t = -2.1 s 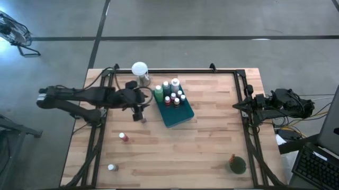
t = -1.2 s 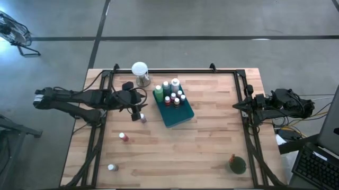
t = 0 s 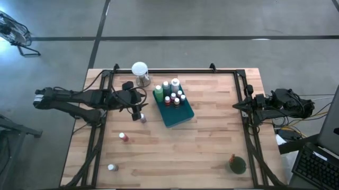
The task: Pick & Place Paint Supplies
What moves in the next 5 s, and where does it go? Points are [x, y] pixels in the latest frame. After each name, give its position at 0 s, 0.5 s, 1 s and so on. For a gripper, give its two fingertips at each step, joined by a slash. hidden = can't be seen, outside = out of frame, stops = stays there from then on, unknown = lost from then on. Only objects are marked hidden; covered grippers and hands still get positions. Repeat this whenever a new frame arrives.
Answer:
robot's left gripper: [146, 95]/[148, 103] [146, 95]/[148, 103] [146, 95]/[148, 103] [146, 95]/[148, 103] [146, 95]/[149, 102] [144, 95]/[146, 102] [138, 99]/[140, 106] [132, 110]/[134, 116] [138, 112]/[138, 119] [141, 111]/[141, 118] [142, 113]/[142, 120]

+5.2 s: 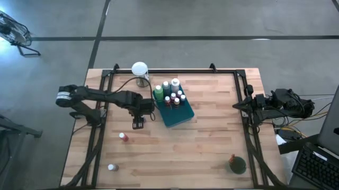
small purple paint bottle with white cap: [142, 118] [142, 118] [143, 118] [143, 118] [145, 116] [150, 112] [157, 106] [163, 103] stops
robot's left gripper: [141, 113]/[142, 120] [142, 114]/[143, 120] [142, 115]/[142, 119] [141, 114]/[141, 118] [145, 112]/[145, 116] [148, 108]/[148, 113] [156, 101]/[156, 106] [162, 99]/[161, 103] stops

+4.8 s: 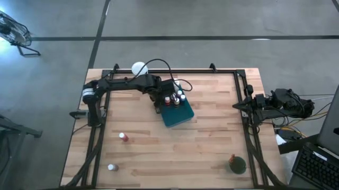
robot's left gripper: [159, 99]/[161, 103] [159, 99]/[162, 102] [158, 99]/[161, 102] [155, 99]/[159, 102] [156, 99]/[159, 102] [156, 99]/[160, 102] [158, 101]/[161, 103] [158, 101]/[161, 103] [157, 100]/[161, 103] [156, 99]/[162, 103] [151, 98]/[157, 103]

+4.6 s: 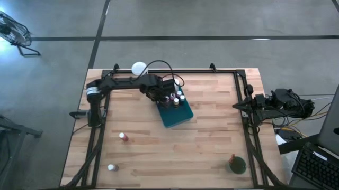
robot's left gripper: [155, 99]/[161, 103] [151, 98]/[157, 102] [148, 105]/[153, 112] [132, 122]/[136, 130] [122, 129]/[127, 136] [118, 134]/[122, 142] [118, 134]/[120, 142] [118, 134]/[120, 141] [121, 132]/[123, 140] stops

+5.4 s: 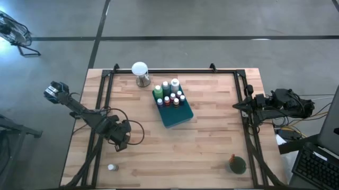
small red paint bottle with white cap: hidden hidden hidden [150, 123] [157, 116] hidden hidden hidden hidden hidden hidden
robot's left gripper: [122, 133]/[124, 139] [122, 134]/[124, 138] [126, 134]/[128, 138] [139, 124]/[140, 128] [157, 110]/[158, 115] [164, 104]/[164, 108] [163, 102]/[163, 106] [161, 103]/[163, 106] stops

